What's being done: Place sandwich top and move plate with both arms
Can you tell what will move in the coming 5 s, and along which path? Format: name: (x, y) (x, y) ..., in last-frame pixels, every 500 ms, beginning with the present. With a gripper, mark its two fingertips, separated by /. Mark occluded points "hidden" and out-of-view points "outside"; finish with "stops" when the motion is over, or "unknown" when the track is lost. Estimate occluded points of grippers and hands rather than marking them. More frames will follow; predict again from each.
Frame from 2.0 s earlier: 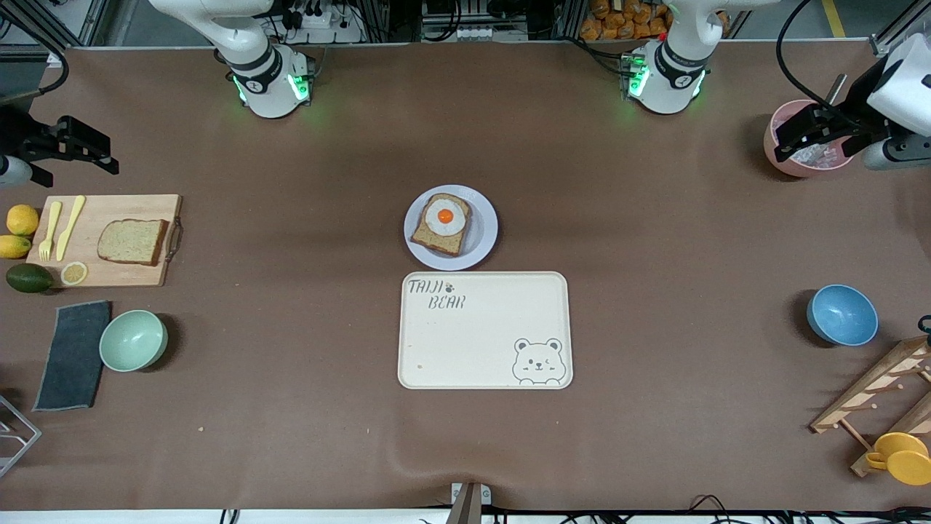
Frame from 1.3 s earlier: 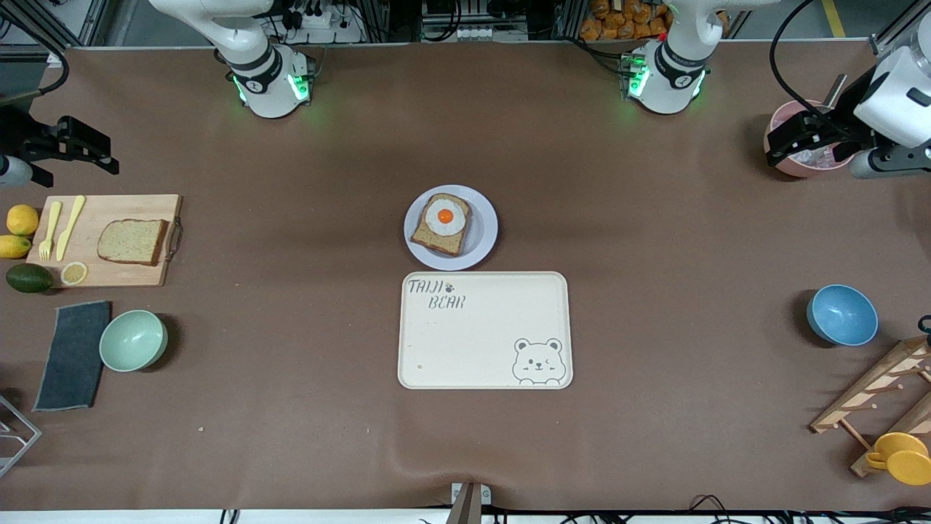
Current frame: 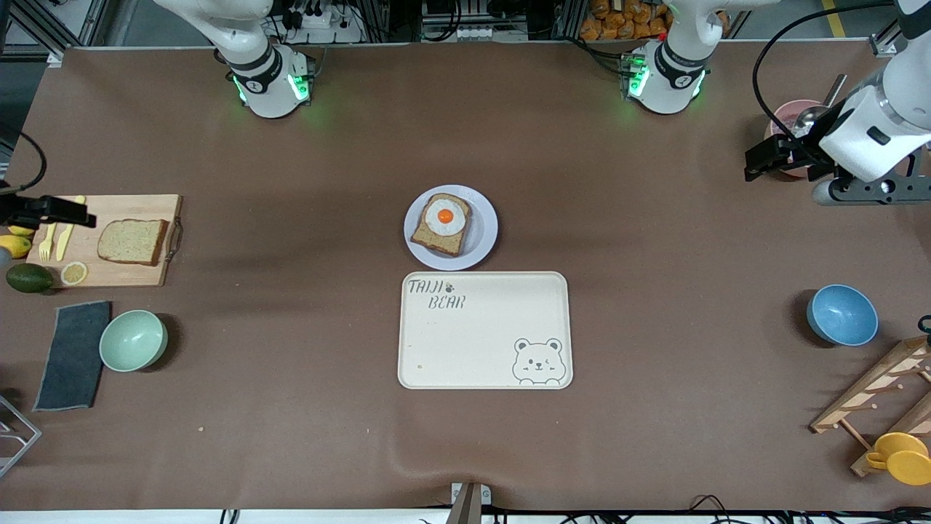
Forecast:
robot's left gripper: (749, 176)/(806, 175) (736, 182)/(791, 183) (733, 189)/(788, 190) (723, 190)/(776, 192) (710, 188)/(761, 191) (695, 195)/(743, 198) (679, 201)/(726, 205) (654, 206)/(698, 212) (645, 207)/(685, 217) (635, 206)/(670, 215) (632, 204)/(659, 214)
robot's right gripper: (40, 224)/(92, 222) outside/(26, 214) outside/(22, 207) (16, 225)/(56, 221) (60, 223)/(97, 228) (79, 223)/(115, 229) (85, 232)/(117, 237) (80, 240)/(112, 241) (85, 237)/(117, 238) (104, 238)/(117, 238) (113, 237)/(116, 237)

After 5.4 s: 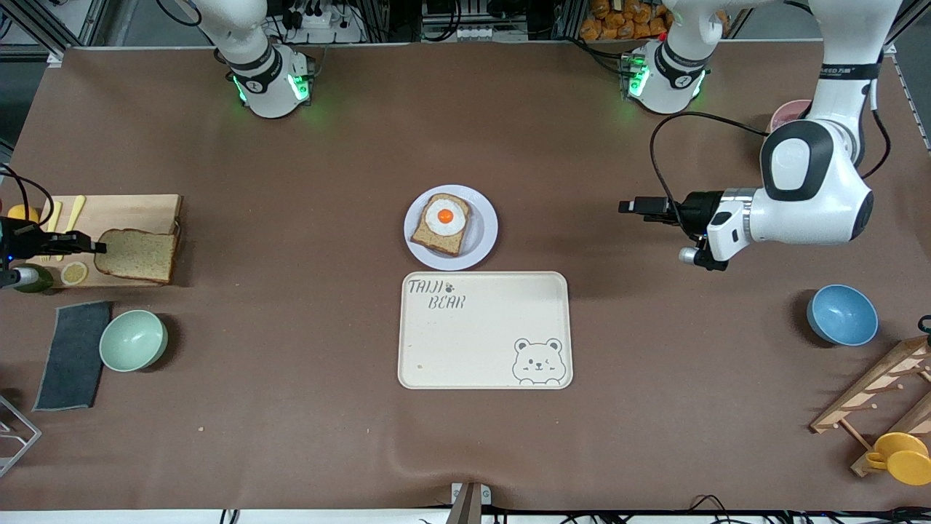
plain bread slice: (137, 255) (244, 245) (351, 235) (408, 227) (420, 221) (432, 216) (434, 220) (439, 224) stops
robot's left gripper: (621, 208)/(644, 216) (606, 209)/(625, 215) (595, 208)/(610, 214) (589, 204)/(601, 209) (585, 205)/(595, 208) (583, 209)/(591, 209) (574, 209)/(579, 213) (553, 207)/(556, 212) (534, 205)/(540, 210) (512, 206)/(521, 211) (504, 211)/(511, 217)
robot's right gripper: (102, 249)/(104, 248) (176, 273)/(178, 272) (351, 247)/(353, 244) (384, 240)/(385, 237) (417, 229)/(417, 226) (419, 239)/(419, 236) (419, 247)/(419, 244) (423, 256)/(424, 231) (404, 273)/(408, 234) (266, 305)/(289, 268) (129, 251)/(183, 232)

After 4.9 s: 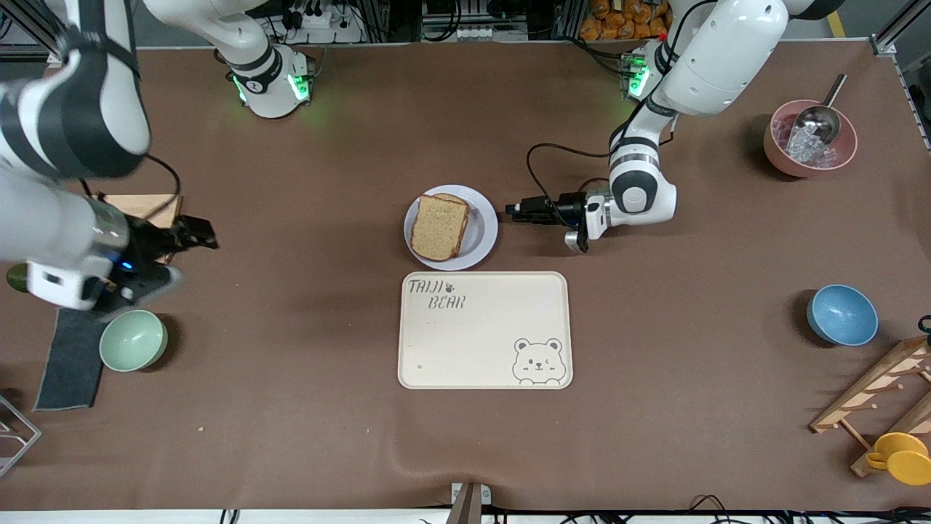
plain bread slice: (439, 227) (439, 227) (439, 227) (439, 229) (438, 234) (436, 238) (441, 256) (448, 286) (464, 313) (477, 322) (485, 325)
round white plate: (451, 227) (451, 227) (451, 227) (450, 228) (449, 230) (450, 234) (455, 250) (460, 279) (476, 304) (489, 314) (495, 315)
bread slice with fried egg: (442, 223) (442, 223) (442, 223) (442, 224) (441, 227) (441, 231) (445, 246) (451, 277) (465, 303) (477, 312) (485, 314)
robot's left gripper: (506, 210)/(513, 217) (493, 215)/(499, 221) (485, 221)/(489, 226) (485, 225)/(486, 226) (485, 226)/(485, 227) (486, 230)/(487, 230) (495, 244)/(495, 244) (498, 271)/(499, 272) (512, 295)/(512, 295) (527, 303)/(527, 303) (536, 304)/(536, 304)
robot's right gripper: (166, 268)/(212, 243) (72, 221)/(129, 215) (39, 193)/(97, 194) (27, 173)/(87, 175) (34, 177)/(94, 179) (39, 184)/(99, 185) stops

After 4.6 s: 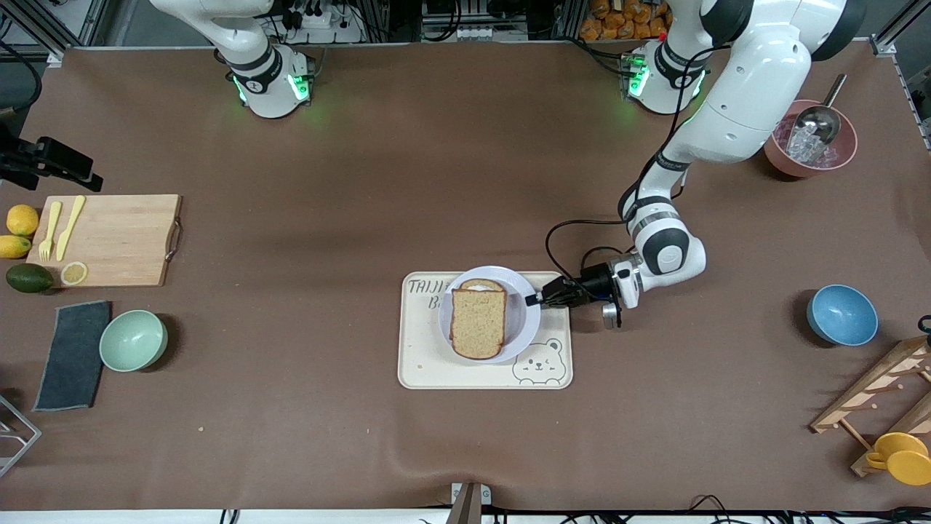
robot's left gripper: (527, 303)/(527, 303) (537, 304)/(537, 304) (541, 301)/(547, 306) (572, 307)/(580, 310) (613, 298)/(629, 302) (689, 267)/(717, 272) (726, 245)/(776, 253) (761, 230)/(817, 237) (789, 219)/(848, 223) (803, 193)/(865, 197) (799, 182)/(860, 182)

